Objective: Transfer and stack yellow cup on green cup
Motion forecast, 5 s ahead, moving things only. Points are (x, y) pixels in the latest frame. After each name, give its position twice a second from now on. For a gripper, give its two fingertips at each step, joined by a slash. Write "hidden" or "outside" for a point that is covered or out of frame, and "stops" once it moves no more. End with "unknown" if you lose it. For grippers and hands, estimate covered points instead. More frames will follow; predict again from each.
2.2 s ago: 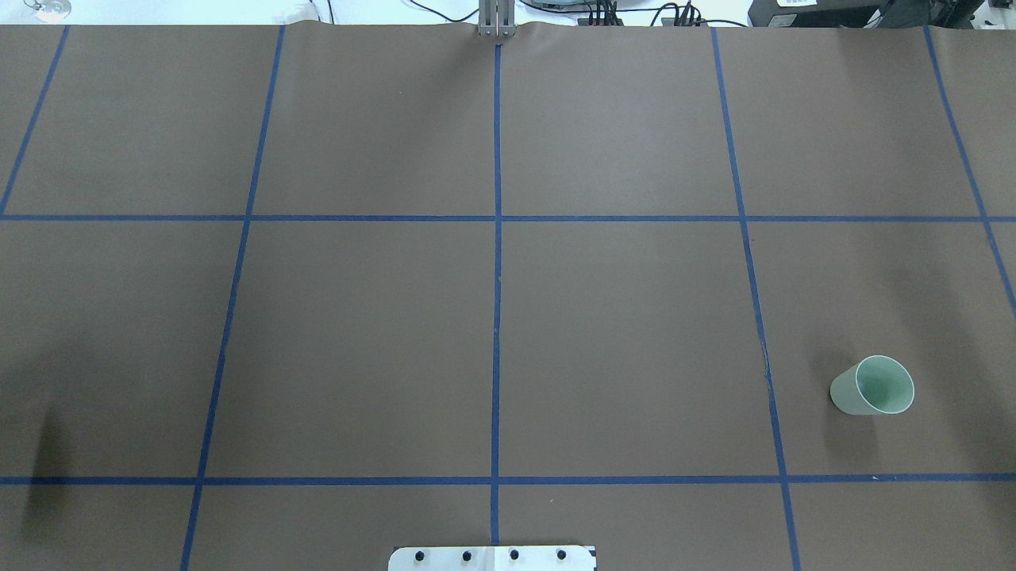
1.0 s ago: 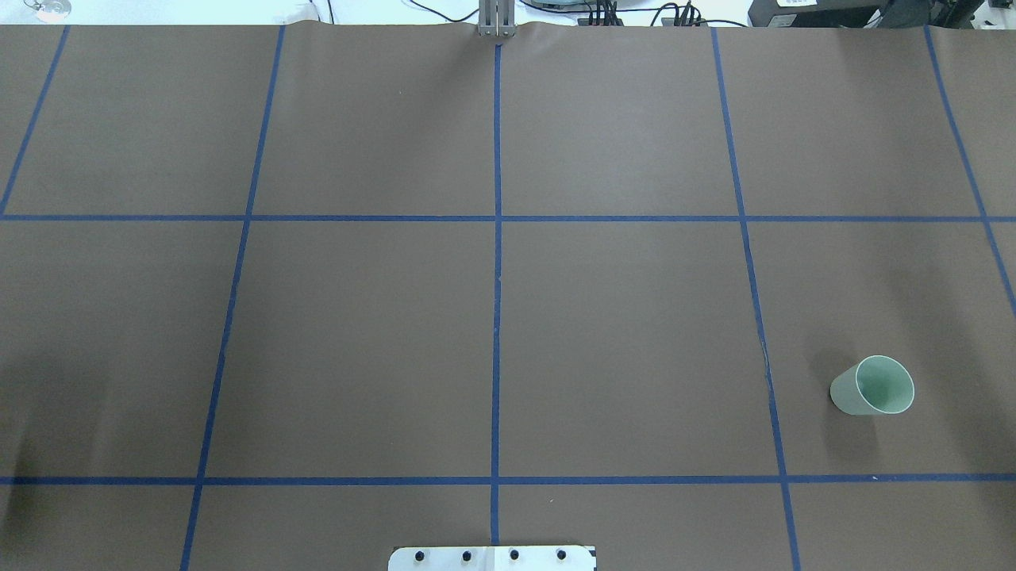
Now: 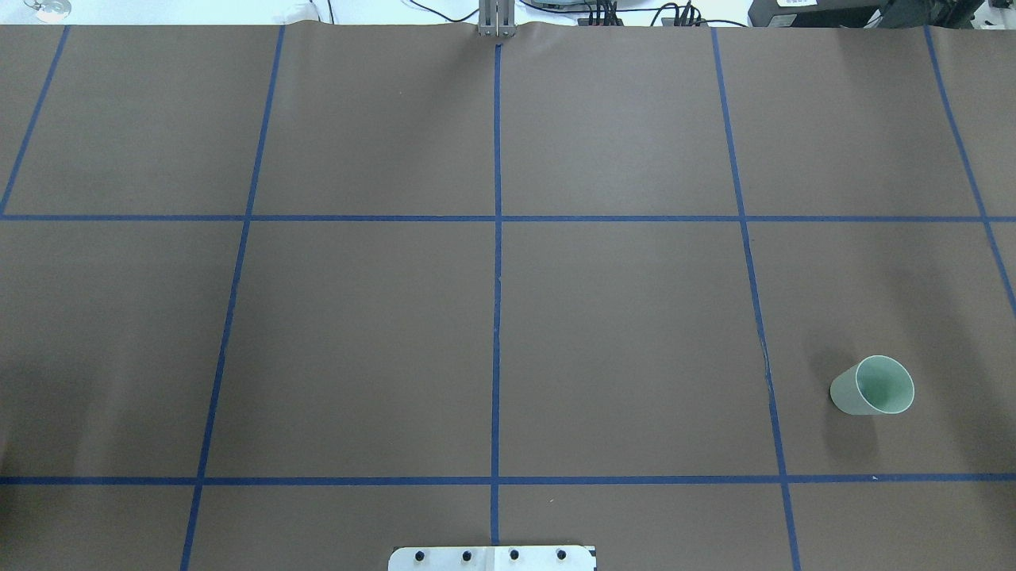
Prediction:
yellow cup: hidden hidden hidden hidden hidden hidden hidden hidden (5, 121) (101, 156) (233, 204)
robot's left gripper: outside outside outside outside outside outside outside outside outside (61, 146)/(93, 138) (219, 184)/(248, 185)
robot's right gripper: outside outside outside outside outside outside outside outside outside (990, 166)/outside (804, 139)/(846, 141)

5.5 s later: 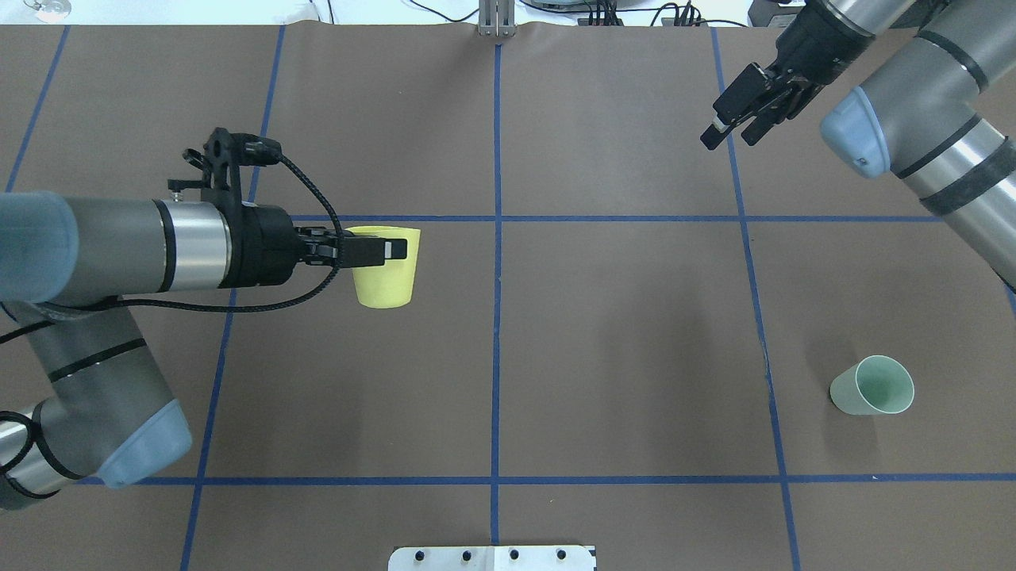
yellow cup: (384, 265) (409, 278) (421, 287) (453, 332) (483, 373) (513, 414) (521, 424) stops
robot's left gripper: (374, 240)/(406, 246) (410, 257)/(442, 264) (412, 261)/(444, 269) (445, 306)/(477, 317) (475, 346)/(507, 361) (511, 390)/(544, 408) stops
robot's right gripper: (708, 146)/(746, 143) (677, 147)/(715, 142) (597, 178)/(649, 183) (565, 216)/(619, 232) (534, 267)/(592, 284) (516, 289)/(577, 309) (520, 306)/(582, 328) (523, 319)/(583, 338) (521, 327)/(579, 342) (519, 350)/(574, 362) (522, 374)/(570, 384)

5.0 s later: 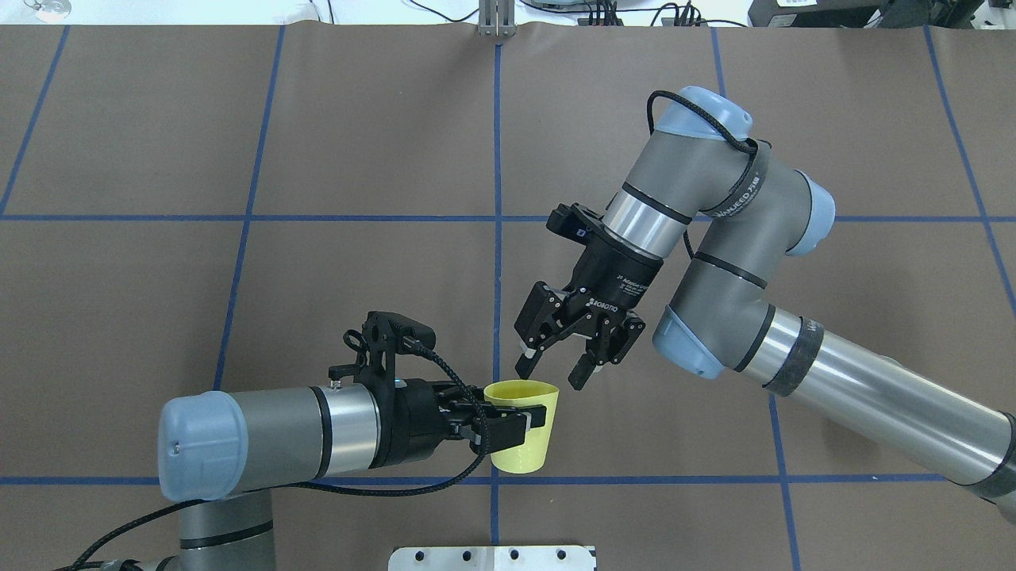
yellow cup: (521, 425) (522, 425) (523, 425) (527, 424) (530, 421) (533, 415) (540, 408) (540, 409) (541, 409) (547, 405) (553, 375)
robot's left gripper: (513, 396)/(547, 414) (514, 396)/(548, 414) (517, 396)/(551, 414) (519, 395)/(554, 413) (523, 393)/(558, 411) (523, 387)/(558, 405) (532, 379)/(568, 397) (532, 380)/(567, 396) (532, 380)/(568, 397) (521, 379)/(570, 402) (518, 376)/(569, 400)
robot's right gripper: (522, 373)/(570, 383) (525, 381)/(568, 390) (536, 388)/(560, 393) (540, 393)/(561, 397) (542, 394)/(564, 398) (546, 395)/(568, 400) (548, 398)/(570, 403) (554, 399)/(571, 402) (559, 398)/(568, 400) (565, 399)/(568, 400) (571, 369)/(574, 370)

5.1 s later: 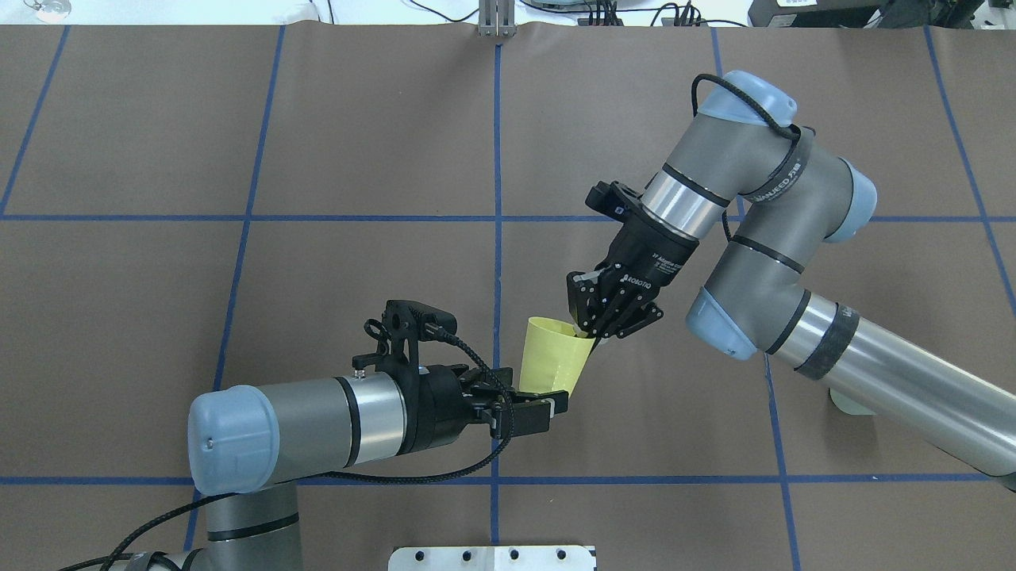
yellow cup: (554, 360) (605, 236) (718, 178) (820, 207) (878, 260) (884, 317) (891, 342) (905, 354) (903, 358) stops
robot's left gripper: (518, 376)/(569, 399) (512, 367)/(563, 389) (478, 345)/(529, 363) (384, 283)/(440, 293) (244, 217)/(304, 223) (183, 206)/(243, 212) (172, 201)/(232, 205) stops
robot's right gripper: (574, 350)/(577, 351) (622, 224)/(625, 224) (738, 174)/(741, 174) (844, 199)/(847, 198) (923, 251)/(927, 250) (906, 308)/(910, 307) (915, 337)/(918, 336) (927, 348)/(930, 347) (926, 352)/(929, 351) (922, 352)/(926, 351) (918, 357)/(921, 356)

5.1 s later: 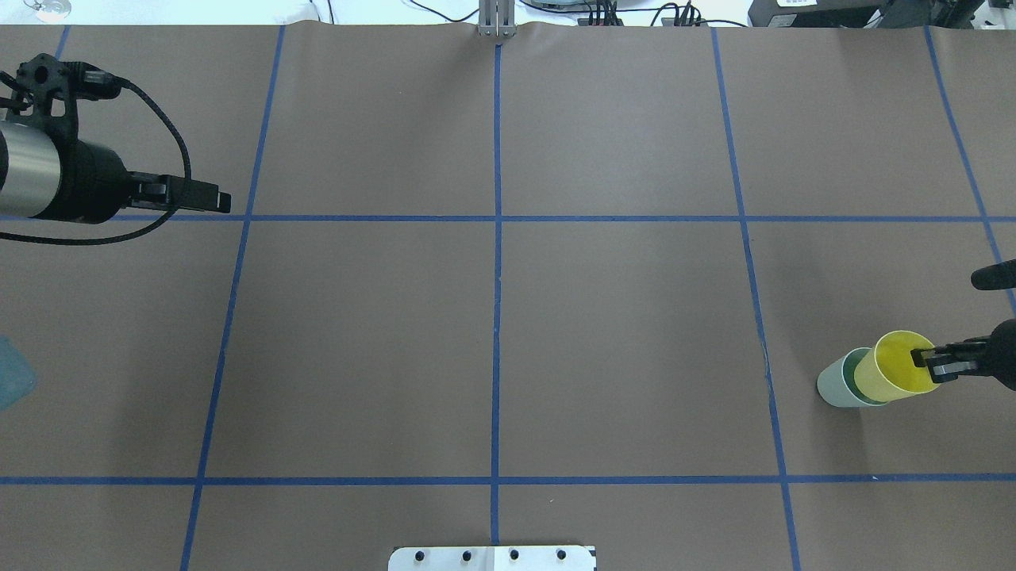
yellow cup: (897, 365) (890, 376) (867, 374) stops
robot's left gripper: (170, 200)/(230, 204) (170, 200)/(230, 204) (169, 200)/(230, 204) (169, 200)/(230, 204) (113, 170)/(175, 178) outside outside outside outside outside outside
robot's right gripper: (917, 358)/(921, 357) (913, 370)/(916, 369) (883, 367)/(909, 359) (880, 342)/(922, 331) (920, 295)/(986, 282) (1004, 266)/outside outside outside outside stops

